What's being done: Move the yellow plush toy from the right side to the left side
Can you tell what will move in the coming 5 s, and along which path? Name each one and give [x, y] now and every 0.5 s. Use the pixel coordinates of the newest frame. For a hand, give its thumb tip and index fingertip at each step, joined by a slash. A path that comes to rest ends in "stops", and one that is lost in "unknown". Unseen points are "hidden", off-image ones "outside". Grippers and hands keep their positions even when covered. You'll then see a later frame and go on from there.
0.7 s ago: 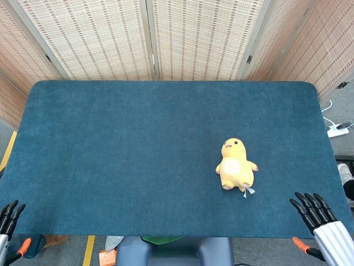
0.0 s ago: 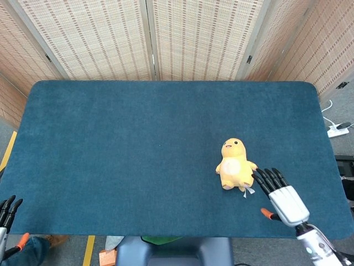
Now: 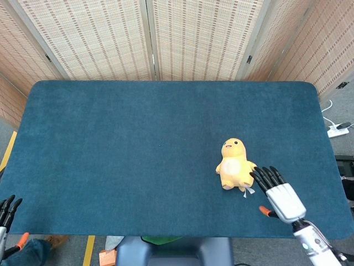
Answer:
yellow plush toy: [236, 166] [235, 164] [203, 174] [161, 188] [154, 192] [155, 192] [155, 192] [152, 192] [124, 192] [94, 194] [91, 194]
left robot hand: [28, 233]/[22, 199] [26, 228]/[20, 194] [25, 225]/[19, 192] [23, 226]/[16, 192] [46, 227]/[46, 193] [84, 228]/[92, 195] [144, 223]/[164, 196] [162, 212]/[181, 188] [139, 207]/[147, 189] [110, 208]/[118, 186] [98, 205]/[106, 177]
right robot hand: [260, 207]/[250, 173] [243, 187]/[233, 160] [214, 192]/[199, 172] [173, 204]/[156, 186] [197, 207]/[183, 180] [243, 209]/[235, 172] [296, 218]/[306, 175] [302, 218]/[315, 176] [297, 221]/[306, 180] [291, 222]/[298, 182] [289, 221]/[295, 182]

